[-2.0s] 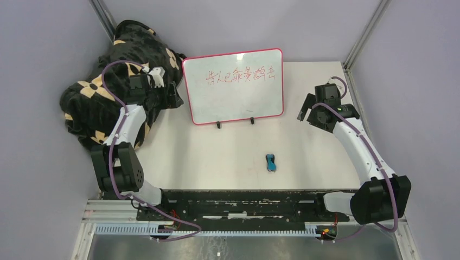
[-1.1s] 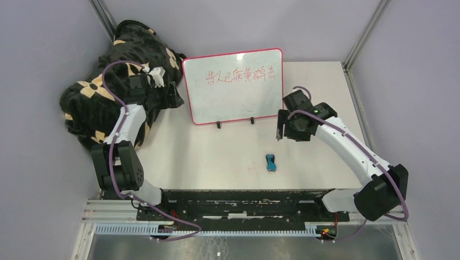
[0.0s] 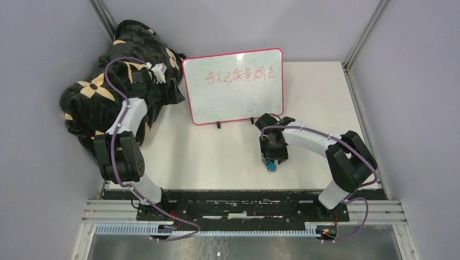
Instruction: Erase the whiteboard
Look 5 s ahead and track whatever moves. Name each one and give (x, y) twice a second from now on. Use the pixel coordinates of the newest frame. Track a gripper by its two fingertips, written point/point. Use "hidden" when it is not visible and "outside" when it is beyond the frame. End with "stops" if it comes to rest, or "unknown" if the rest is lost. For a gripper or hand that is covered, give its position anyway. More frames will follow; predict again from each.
blue bone-shaped eraser: (271, 162) (271, 162) (271, 161) (271, 160) (272, 162) (275, 162) (276, 162) (275, 162) (274, 153) (272, 140) (272, 138)
robot's left gripper: (170, 99)/(184, 98) (170, 99)/(184, 98) (170, 99)/(184, 98) (170, 99)/(184, 98) (170, 99)/(184, 98) (170, 99)/(184, 98) (170, 100)/(184, 99) (170, 100)/(184, 99) (171, 100)/(185, 98) (175, 76)/(186, 77) (179, 66)/(187, 68)
robot's right gripper: (266, 164)/(278, 163) (268, 163)/(273, 163) (269, 162)/(269, 162) (266, 159)/(272, 159) (267, 161)/(274, 160) (270, 160)/(278, 159) (272, 164)/(281, 163) (273, 164)/(277, 163) (275, 157)/(275, 157) (272, 138)/(272, 138) (272, 137)/(272, 137)

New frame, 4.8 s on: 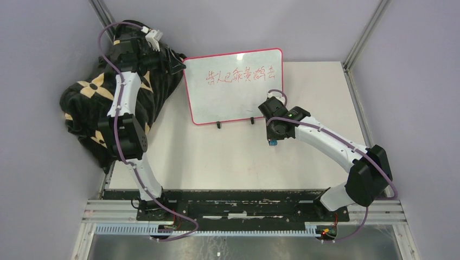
blue bone-shaped eraser: (272, 139) (272, 137) (272, 136) (272, 136) (272, 136) (270, 133) (259, 112) (240, 88) (221, 81) (209, 79) (222, 74)
robot's left gripper: (176, 64)/(185, 66) (181, 66)/(188, 68) (185, 66)/(190, 68) (188, 64)/(192, 66) (190, 66)/(192, 66) stops
robot's right gripper: (273, 138)/(273, 138) (272, 136)/(272, 136) (272, 134)/(272, 134) (272, 134)/(272, 134) (272, 134)/(272, 134) (271, 134)/(271, 134) (262, 113)/(262, 113) (241, 84)/(241, 84) (210, 83)/(210, 83) (204, 78)/(204, 78) (219, 79)/(219, 79)

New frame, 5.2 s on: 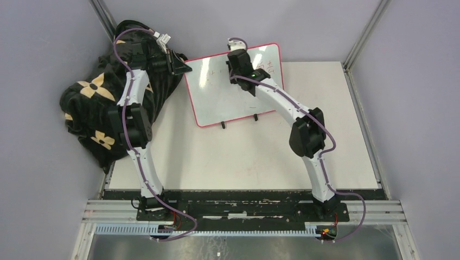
blue bone-shaped eraser: (232, 72) (256, 63) (234, 65) (207, 73) (207, 76) (236, 65) (264, 58) (262, 58) (230, 64) (231, 65) (258, 57)
robot's right gripper: (236, 74)/(236, 74) (262, 65)/(262, 65) (236, 62)/(236, 62) (199, 81)/(199, 81) (206, 78)/(206, 78) (242, 63)/(242, 63) (269, 59)/(269, 59) (272, 58)/(272, 58) (233, 58)/(233, 58) (225, 66)/(225, 66) (259, 56)/(259, 56)

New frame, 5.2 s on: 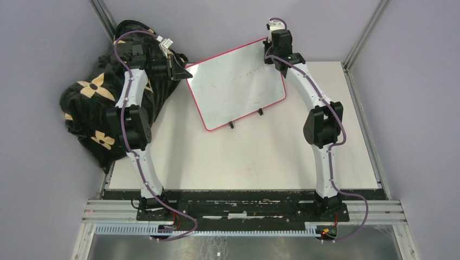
blue bone-shaped eraser: (267, 55) (272, 57) (249, 65) (232, 72) (259, 66) (271, 58) (261, 53) (268, 60) (272, 64) (235, 77) (199, 92)
robot's right gripper: (269, 55)/(269, 55) (271, 60)/(271, 60) (234, 70)/(234, 70) (231, 74)/(231, 74) (276, 65)/(276, 65) (274, 64)/(274, 64) (252, 54)/(252, 54) (273, 62)/(273, 62) (274, 66)/(274, 66) (240, 76)/(240, 76) (197, 96)/(197, 96)

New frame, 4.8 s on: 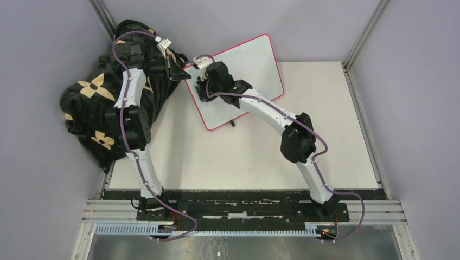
blue bone-shaped eraser: (201, 92) (202, 90) (223, 77) (235, 67) (216, 70) (250, 61) (281, 62) (297, 61) (306, 77) (308, 105) (303, 133)
robot's left gripper: (191, 76)/(191, 77) (191, 76)/(191, 76) (191, 76)/(192, 76) (192, 77)/(192, 77) (191, 77)/(192, 77) (192, 78)/(192, 78) (192, 74)/(192, 74) (192, 75)/(193, 75) (186, 76)/(192, 78) (172, 93)/(184, 95) (173, 121)/(189, 124)
robot's right gripper: (203, 93)/(203, 93) (204, 90)/(204, 90) (232, 72)/(232, 72) (225, 74)/(225, 74) (217, 71)/(217, 71) (248, 63)/(248, 63) (285, 63)/(285, 63) (302, 59)/(302, 59) (310, 74)/(310, 74) (310, 102)/(310, 102) (303, 132)/(303, 132)

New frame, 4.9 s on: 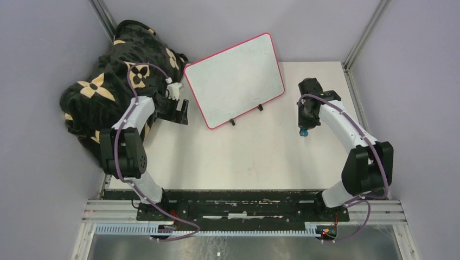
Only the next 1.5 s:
blue bone-shaped eraser: (304, 130) (298, 140) (295, 143) (292, 146)
robot's right gripper: (304, 129)/(304, 129) (295, 143)/(300, 143) (292, 145)/(300, 145) (300, 129)/(312, 130)

